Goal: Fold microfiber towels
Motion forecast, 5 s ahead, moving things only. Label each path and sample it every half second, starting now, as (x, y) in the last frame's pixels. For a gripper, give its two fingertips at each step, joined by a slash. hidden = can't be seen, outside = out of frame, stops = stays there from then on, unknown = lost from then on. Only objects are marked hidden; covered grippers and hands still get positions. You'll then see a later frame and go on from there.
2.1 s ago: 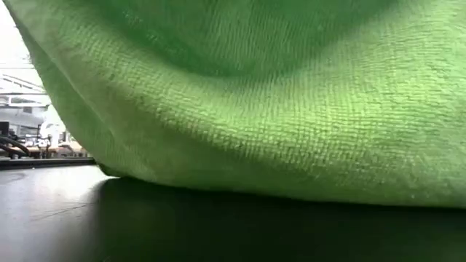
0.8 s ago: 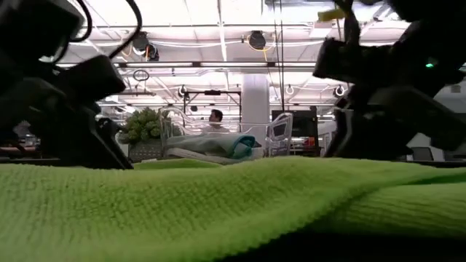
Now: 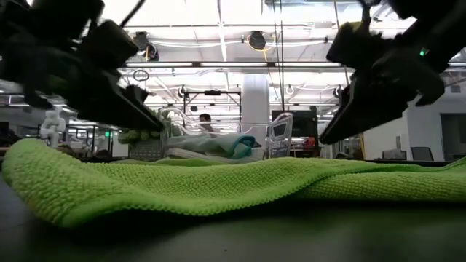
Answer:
green microfiber towel: (233, 183) (233, 183) (234, 183) (239, 182) (241, 182) (237, 183) (231, 178) (223, 165) (226, 140) (240, 114) (243, 109)
left gripper: (157, 130)/(164, 129) (66, 113)/(86, 116) (53, 163)/(103, 162) (77, 153)/(115, 151) (78, 152)/(115, 151) (59, 132)/(97, 117) (59, 106)/(84, 75) (97, 113)/(110, 97) (141, 76)/(148, 70) (173, 15)/(182, 10) outside
right gripper: (325, 144)/(320, 141) (331, 141)/(325, 138) (397, 142)/(391, 128) (465, 158)/(460, 115) (465, 157)/(447, 131) (465, 135)/(429, 107) (460, 131)/(422, 99) (455, 132)/(414, 97) (439, 121)/(402, 82) (396, 109)/(370, 82) (356, 115)/(336, 112)

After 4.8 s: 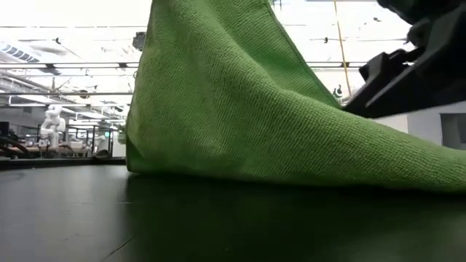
green microfiber towel: (244, 109) (242, 109) (233, 103) (225, 99) (221, 94) (220, 92) (220, 93) (221, 93) (221, 93) (220, 92) (210, 80)
right gripper: (358, 118)/(336, 112) (353, 111)/(335, 112) (358, 125)/(340, 115) (354, 120)/(339, 111) (342, 114)/(331, 109) (335, 120)/(323, 110) (337, 127)/(321, 110) (342, 116)/(328, 109) (342, 131)/(326, 116) (341, 140)/(331, 132) (340, 74)/(335, 68)

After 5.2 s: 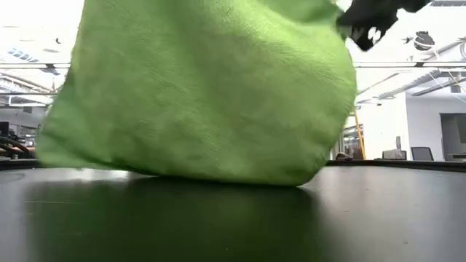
green microfiber towel: (204, 73) (153, 58) (182, 71) (210, 84) (233, 95) (233, 98) (235, 98) (229, 97) (190, 90) (181, 90) (191, 94)

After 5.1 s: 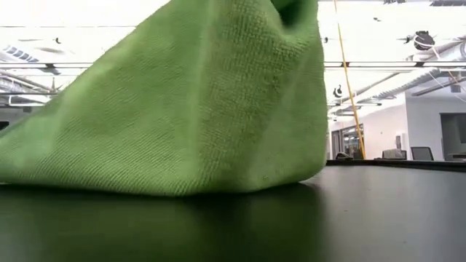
green microfiber towel: (193, 95) (197, 95) (198, 94) (189, 93) (189, 104) (229, 154) (277, 182) (277, 182) (269, 178) (257, 170) (245, 163)
left gripper: outside outside outside outside outside outside (223, 66)/(232, 63) (153, 147)/(171, 142) (126, 179)/(147, 173) stops

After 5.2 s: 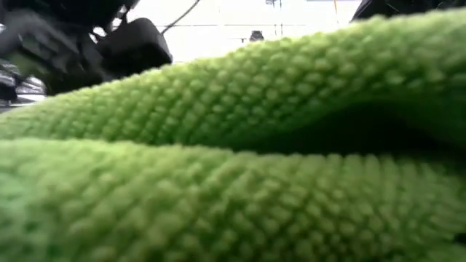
green microfiber towel: (240, 160) (229, 167) (226, 176) (218, 178) (218, 178) (197, 178) (194, 183) (190, 185) (182, 147) (198, 145) (246, 156)
left gripper: (127, 178)/(147, 173) (124, 175)/(146, 171) (116, 173)/(144, 167) (153, 116)/(159, 115) (149, 172)/(162, 169) (149, 171)/(156, 169) (144, 174)/(150, 172) (150, 175)/(155, 172) (152, 175)/(158, 172) stops
right gripper: (360, 109)/(329, 120) (361, 108)/(328, 120) (362, 106)/(327, 118) (359, 97)/(323, 114) (368, 122)/(324, 120) (333, 98)/(284, 120) (344, 142)/(293, 143) (329, 173)/(280, 155) (296, 123)/(277, 108) (334, 121)/(323, 106) outside

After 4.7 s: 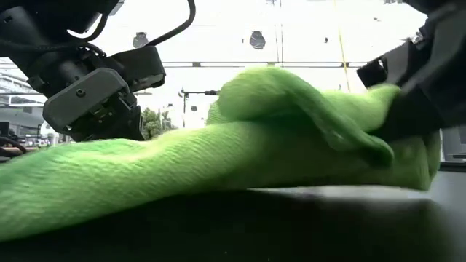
green microfiber towel: (211, 156) (269, 156) (233, 167) (218, 180) (218, 180) (218, 180) (216, 172) (219, 175) (228, 183) (232, 185) (233, 185)
right gripper: (368, 138)/(353, 120) outside (332, 67)/(325, 58) (335, 61)/(327, 55) (316, 99)/(309, 93) (307, 130)/(299, 124) (326, 102)/(319, 97) (384, 106)/(377, 102) (439, 144)/(431, 138) (462, 152)/(449, 138) (431, 102)/(408, 68)

